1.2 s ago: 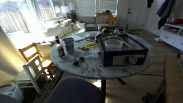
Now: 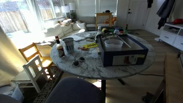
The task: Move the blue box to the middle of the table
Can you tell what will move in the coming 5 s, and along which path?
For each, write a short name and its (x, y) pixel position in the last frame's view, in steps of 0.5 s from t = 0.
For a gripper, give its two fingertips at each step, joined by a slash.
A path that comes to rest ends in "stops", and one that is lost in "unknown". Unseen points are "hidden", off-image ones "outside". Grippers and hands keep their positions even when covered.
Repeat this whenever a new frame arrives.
blue shoe box: (122, 51) (122, 51) (122, 51) (122, 51) (122, 51) (122, 51) (122, 51) (121, 50) (118, 48) (113, 45) (108, 42)
clear plastic tub: (114, 47) (114, 47) (114, 47) (114, 47) (114, 47) (114, 47) (114, 47) (112, 46) (108, 45) (101, 43) (95, 40)
gripper: (149, 8)/(150, 5) (148, 19)/(143, 19) (146, 25)/(138, 26) (144, 25)/(137, 26) (138, 34)/(131, 35) (136, 41)/(127, 42) (133, 46)/(127, 47) (130, 46)/(129, 46) (128, 43)/(128, 43) (128, 36)/(127, 36) (125, 34)/(125, 34)

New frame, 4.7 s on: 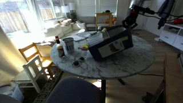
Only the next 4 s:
blue shoe box: (110, 43) (106, 40) (106, 39) (101, 39) (99, 41) (98, 42) stops
clear plastic tub: (96, 41) (94, 39) (93, 37) (89, 37) (87, 38) (88, 39) (89, 38) stops
gripper: (126, 34)/(126, 34) (124, 33)/(124, 33) (123, 32)/(123, 32) (120, 34)/(119, 34) (115, 38)/(115, 38) (114, 39)/(114, 39) (115, 40)/(112, 38) (121, 35)/(114, 33) (130, 24)/(125, 23)

